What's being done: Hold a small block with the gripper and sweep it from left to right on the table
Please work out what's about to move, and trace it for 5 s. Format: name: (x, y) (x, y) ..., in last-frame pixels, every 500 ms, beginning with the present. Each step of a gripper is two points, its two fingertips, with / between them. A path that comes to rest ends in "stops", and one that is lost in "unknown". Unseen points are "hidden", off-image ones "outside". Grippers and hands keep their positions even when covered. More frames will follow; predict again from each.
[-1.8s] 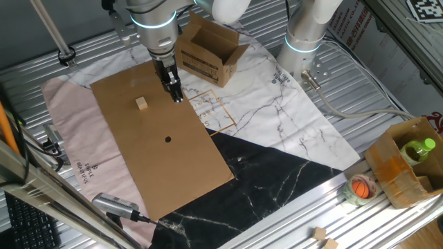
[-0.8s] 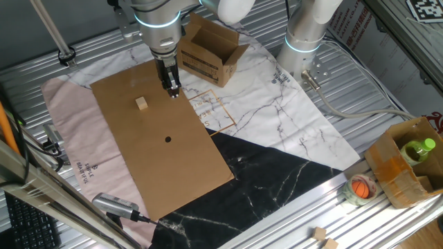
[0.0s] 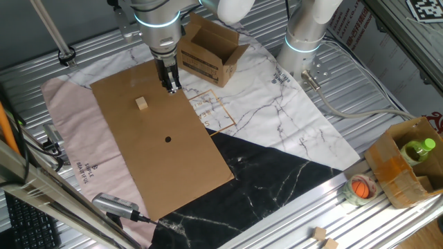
gripper: (171, 93)/(171, 93) (171, 92)/(171, 92) (171, 92)/(171, 92) (167, 93)/(167, 93) (147, 92)/(147, 92) (142, 98)/(142, 98) (139, 100)/(139, 100) stops

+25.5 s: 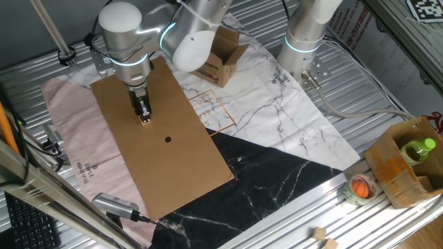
gripper: (145, 121)/(142, 116) (145, 121)/(142, 116) (145, 121)/(142, 116) (145, 122)/(142, 116) (145, 123)/(141, 115) (146, 123)/(141, 115) (144, 123)/(140, 114) (142, 118)/(136, 105) (140, 110)/(134, 97) stops

